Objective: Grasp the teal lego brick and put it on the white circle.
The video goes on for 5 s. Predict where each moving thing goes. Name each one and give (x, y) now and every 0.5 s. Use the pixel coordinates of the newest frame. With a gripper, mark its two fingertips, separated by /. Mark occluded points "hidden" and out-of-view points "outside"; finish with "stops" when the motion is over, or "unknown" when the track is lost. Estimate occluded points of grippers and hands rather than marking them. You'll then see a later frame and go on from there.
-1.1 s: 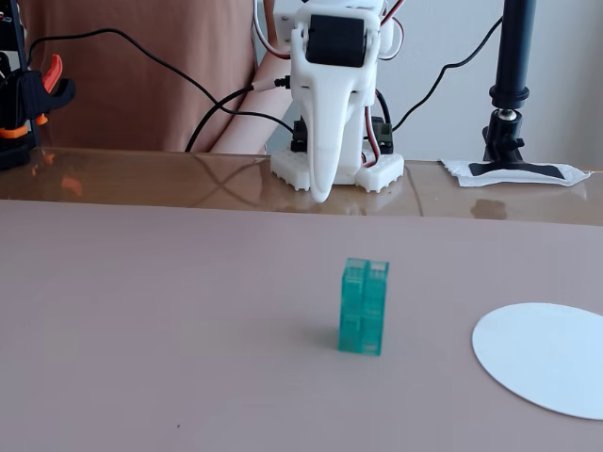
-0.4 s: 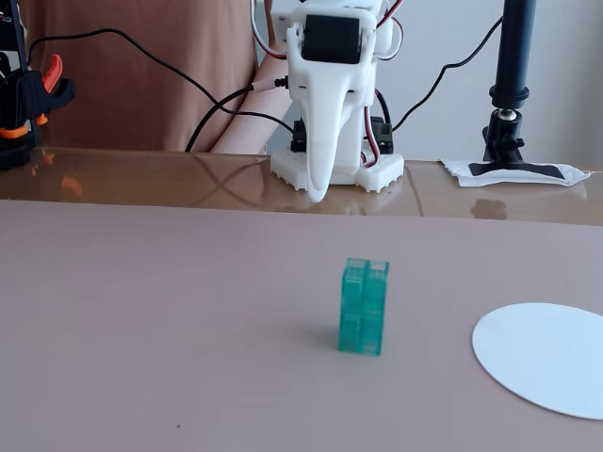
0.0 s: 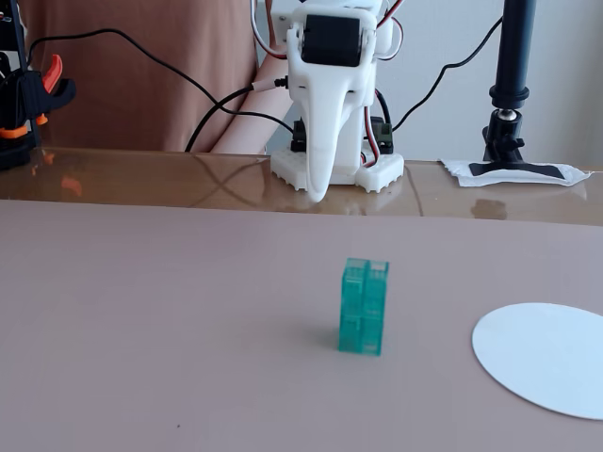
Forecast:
teal lego brick: (364, 307) (364, 307) (364, 307) (364, 307) (364, 307) (367, 299) (384, 254) (545, 167) (582, 266) (576, 296) (579, 324)
white robot gripper: (317, 200)/(317, 192) (318, 200)/(318, 192) (339, 173)/(338, 168) (336, 212)/(335, 201) (367, 284)/(351, 246) (352, 343)/(352, 315) (370, 299)/(368, 276) (558, 210)/(521, 198) (595, 314)/(555, 285) (586, 337)/(548, 301) (589, 347)/(533, 295)

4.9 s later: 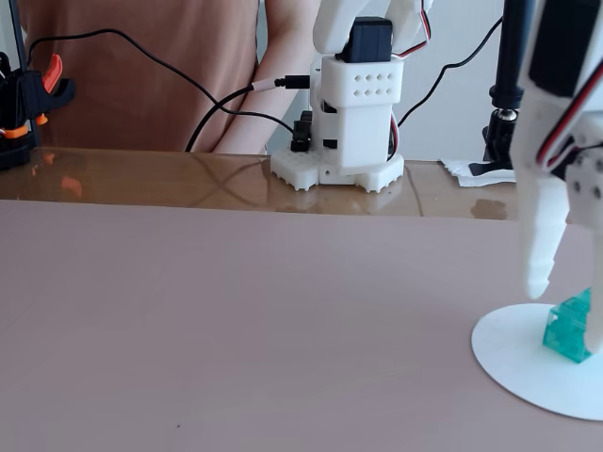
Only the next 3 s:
white robot gripper: (594, 349)/(535, 295) (579, 254)/(542, 228) (577, 120)/(561, 125) outside outside outside (313, 202)/(314, 195)

